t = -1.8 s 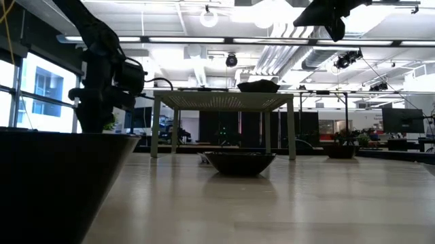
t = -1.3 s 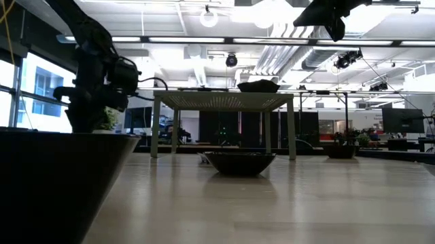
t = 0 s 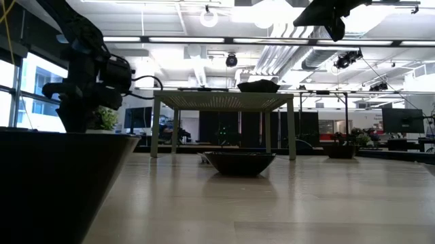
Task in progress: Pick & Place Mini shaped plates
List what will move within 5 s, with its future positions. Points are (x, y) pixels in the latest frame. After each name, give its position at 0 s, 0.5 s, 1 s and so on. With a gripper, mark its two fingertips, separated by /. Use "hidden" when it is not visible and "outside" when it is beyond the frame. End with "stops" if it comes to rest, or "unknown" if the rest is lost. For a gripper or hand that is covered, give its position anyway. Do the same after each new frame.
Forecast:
shallow curved black dish: hidden hidden hidden hidden (148, 49) (190, 49) (194, 48) (195, 56) (200, 53) (202, 49) (215, 55)
robot's left gripper: (78, 145)/(78, 144) (78, 144)/(75, 142) (79, 148)/(78, 147) (95, 122)/(95, 122) (140, 54)/(140, 54) (177, 51)/(177, 51) (181, 51)/(181, 51) (181, 56)/(181, 56) (187, 51)/(187, 51) (189, 50)/(189, 49) (182, 30)/(189, 23)
robot's right gripper: (293, 25)/(293, 25) (293, 25)/(293, 25) (293, 25)/(293, 25) (293, 24)/(293, 24) (280, 27)/(280, 27) (229, 20)/(231, 25) (214, 33)/(218, 39) (218, 43)/(221, 47) (217, 46)/(221, 51) (219, 48)/(219, 49) (222, 51)/(222, 51)

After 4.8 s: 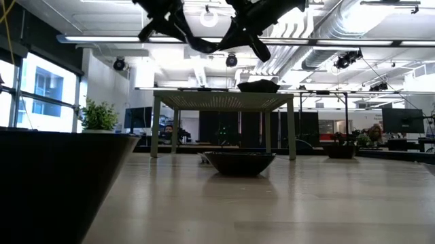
shallow curved black dish: (203, 45) (234, 69) (253, 83) (256, 85) stops
robot's left gripper: (187, 43)/(191, 39) (187, 11)/(188, 8) (194, 10)/(194, 10) (186, 16)/(186, 16) (183, 28)/(183, 28) (173, 30)/(173, 30) (150, 58)/(150, 58) (72, 110)/(68, 105) (39, 138)/(27, 134) (22, 141)/(22, 141) (84, 88)/(84, 88)
robot's right gripper: (219, 49)/(219, 49) (242, 64)/(242, 64) (262, 89)/(262, 89) (265, 93)/(268, 94) (287, 73)/(287, 74) (322, 103)/(322, 103) (330, 112)/(330, 112) (315, 100)/(315, 100) (314, 99)/(314, 99) (312, 97)/(312, 97) (306, 70)/(306, 71)

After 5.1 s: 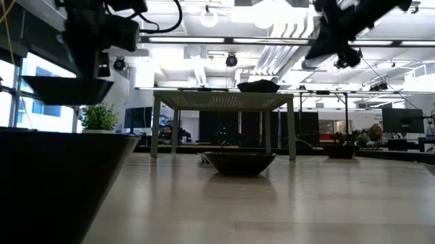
square black dish: (68, 90) (137, 75) (193, 63) (195, 62) (173, 125) (142, 151) (142, 151) (140, 144) (136, 134) (146, 111) (174, 65)
robot's left gripper: (93, 85)/(93, 85) (164, 54)/(164, 54) (181, 59)/(181, 59) (183, 58)/(183, 58) (175, 40)/(181, 35) (162, 26)/(162, 26) (124, 110)/(129, 107) (112, 138)/(124, 132) (113, 148)/(115, 147) (133, 93)/(134, 93) (156, 56)/(156, 55)
robot's right gripper: (305, 60)/(305, 60) (269, 31)/(269, 31) (215, 32)/(218, 38) (211, 48)/(212, 49) (221, 42)/(222, 43) (239, 25)/(239, 25) (239, 23)/(239, 24) (238, 23)/(238, 23) (238, 24)/(238, 24) (239, 24)/(239, 24) (220, 19)/(223, 23)

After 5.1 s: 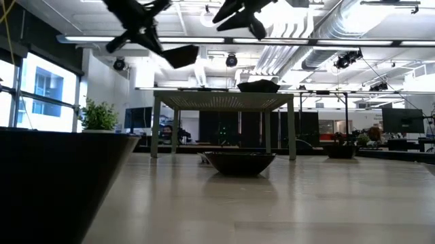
square black dish: (180, 56) (194, 47) (196, 45) (206, 41) (225, 55) (244, 69) (259, 80) (259, 81) stops
robot's left gripper: (164, 56)/(164, 56) (177, 48)/(177, 48) (179, 46)/(179, 45) (173, 31)/(179, 24) (174, 6)/(174, 5) (178, 25)/(178, 25) (176, 31)/(176, 31) (176, 31)/(176, 31) (172, 37)/(172, 37) (166, 54)/(166, 54) (151, 57)/(151, 57)
robot's right gripper: (214, 21)/(218, 28) (210, 32)/(214, 37) (207, 42)/(210, 45) (217, 40)/(217, 40) (262, 60)/(262, 60) (264, 77)/(264, 77) (266, 81)/(266, 81) (267, 81)/(267, 81) (266, 75)/(267, 77) (256, 42)/(256, 42) (278, 66)/(280, 70)

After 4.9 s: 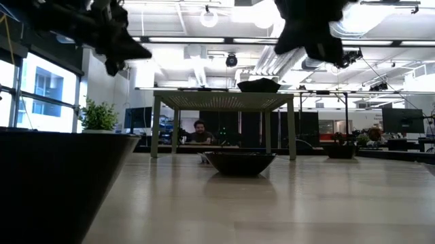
shallow oval black dish: (239, 163) (239, 163) (236, 158) (231, 75) (248, 43) (260, 65) (259, 80) stops
robot's left gripper: (152, 55)/(152, 55) (151, 59)/(151, 59) (148, 64)/(148, 64) (148, 64)/(148, 64) (148, 65)/(148, 65) (148, 66)/(148, 66) (146, 70)/(146, 70) (145, 70)/(145, 70) (145, 68)/(145, 68) (115, 67)/(115, 67) (22, 71)/(22, 71)
robot's right gripper: (277, 52)/(278, 54) (269, 129)/(278, 140) (255, 160)/(256, 161) (238, 92)/(238, 92) (263, 43)/(263, 44) (264, 87)/(264, 87) (261, 94)/(264, 96) (261, 87)/(265, 91) (263, 81)/(264, 81) (257, 38)/(257, 38) (261, 29)/(261, 30)

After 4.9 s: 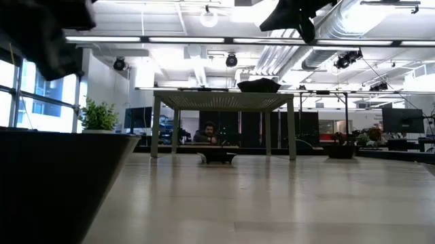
small flat black plate: hidden hidden hidden hidden hidden hidden hidden hidden (188, 74) (195, 84) (197, 88)
robot's left gripper: (55, 70)/(55, 70) outside outside outside outside outside outside (135, 32)/(135, 32) (176, 65)/(176, 65) (190, 84)/(190, 84) (190, 84)/(190, 84)

